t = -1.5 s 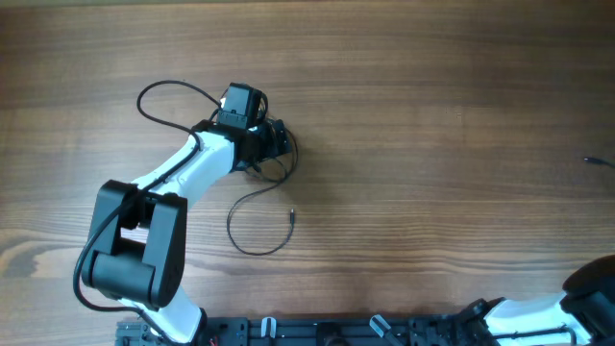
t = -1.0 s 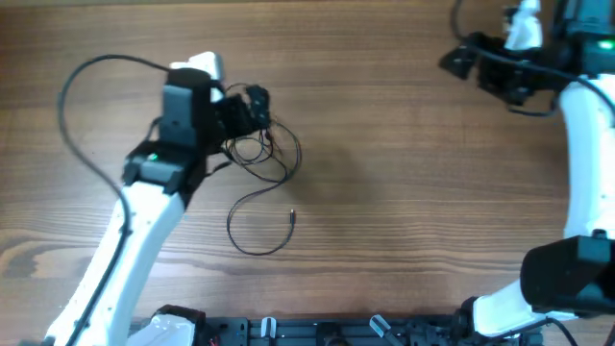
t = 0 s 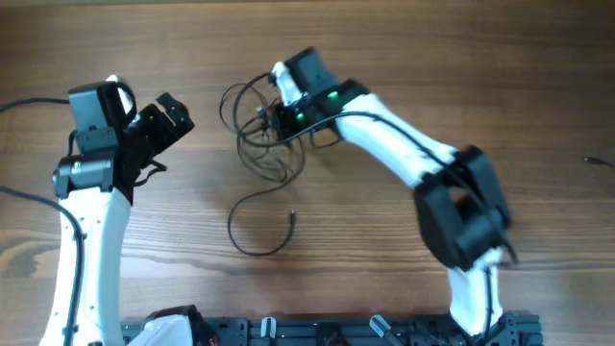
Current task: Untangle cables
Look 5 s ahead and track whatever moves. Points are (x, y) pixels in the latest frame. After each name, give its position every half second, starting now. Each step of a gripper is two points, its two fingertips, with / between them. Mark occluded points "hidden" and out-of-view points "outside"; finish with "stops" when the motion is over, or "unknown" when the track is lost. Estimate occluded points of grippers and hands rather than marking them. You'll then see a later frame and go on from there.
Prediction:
long black USB cable: (264, 187) (276, 193) (288, 199) (276, 205) (258, 210) (240, 216) (245, 219) (251, 219) (253, 219) (253, 219) (254, 185)
short black cable: (250, 129) (273, 125) (297, 121) (369, 99) (452, 72) (536, 46) (552, 54) (539, 83) (525, 98) (512, 100) (512, 99)
robot's left gripper: (146, 137)/(184, 109) (233, 142)/(267, 122) (290, 142)/(318, 124) (246, 150)/(246, 149) (173, 158)/(173, 158) (183, 145)/(184, 144) (221, 137)/(221, 136) (236, 129)/(237, 128) (235, 137)/(237, 135) (247, 121)/(247, 120) (264, 128)/(280, 117)
robot's right gripper: (274, 124)/(274, 124) (285, 101)/(286, 100) (262, 72)/(262, 72) (472, 60)/(472, 60) (613, 106)/outside outside (572, 62)/(575, 64) (543, 77)/(571, 116) outside/(553, 21) (472, 89)/(499, 124) (380, 98)/(417, 110)

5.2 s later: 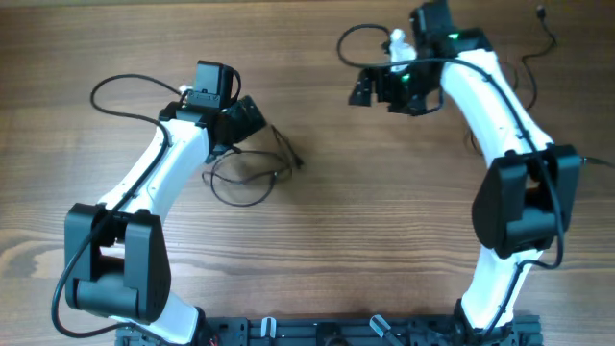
long black USB cable: (255, 172) (253, 186) (252, 193) (254, 189) (259, 179) hidden (428, 40) (411, 45) stops
short black cable: (512, 98) (512, 98) (512, 98) (512, 98) (512, 98) (512, 98) (512, 98) (512, 98) (513, 94) (562, 52) (544, 57)
robot's left gripper: (219, 143)/(256, 119) (152, 149)/(169, 108) (150, 164)/(164, 122) stops
robot's right gripper: (350, 101)/(388, 108) (272, 155)/(302, 129) (238, 217)/(253, 176) (243, 242)/(249, 201) (297, 174)/(298, 174) (428, 6)/(428, 6) (415, 14)/(417, 14) (464, 59)/(513, 61) (532, 57)/(532, 57) (588, 18)/(589, 18) (540, 31)/(578, 51)

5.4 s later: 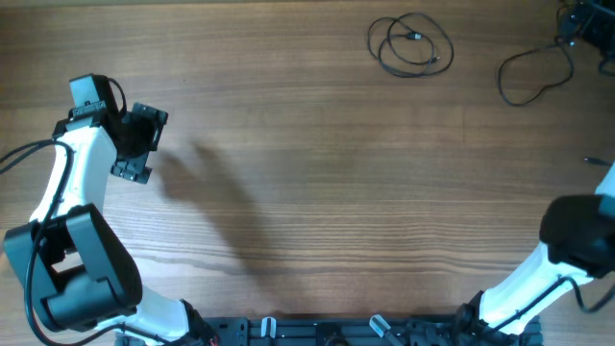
robot's left gripper: (151, 167)/(165, 124) (151, 167)/(165, 124) (151, 167)/(165, 124) (151, 167)/(165, 124) (151, 167)/(165, 124) (151, 167)/(165, 124) (151, 167)/(165, 124) (151, 167)/(165, 124) (173, 144)/(194, 109) (164, 205)/(214, 205) (173, 226)/(229, 243)
robot's right gripper: (564, 19)/(613, 45) (516, 115)/(571, 131) (479, 184)/(529, 198) (468, 160)/(519, 164) (447, 174)/(497, 172) (444, 177)/(496, 174) (433, 180)/(486, 172) stops

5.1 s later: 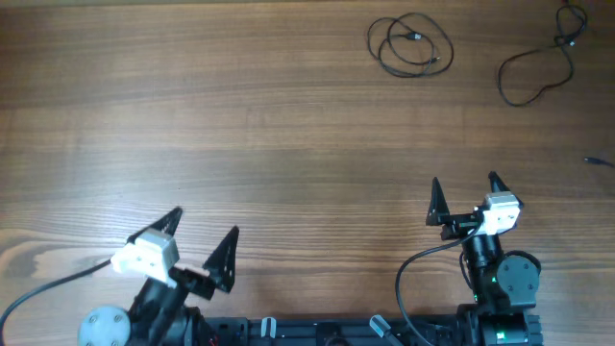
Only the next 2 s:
robot's left gripper: (180, 206)/(234, 224) (185, 194)/(237, 211) (184, 178)/(233, 189) (172, 182)/(222, 185) (172, 181)/(222, 185)

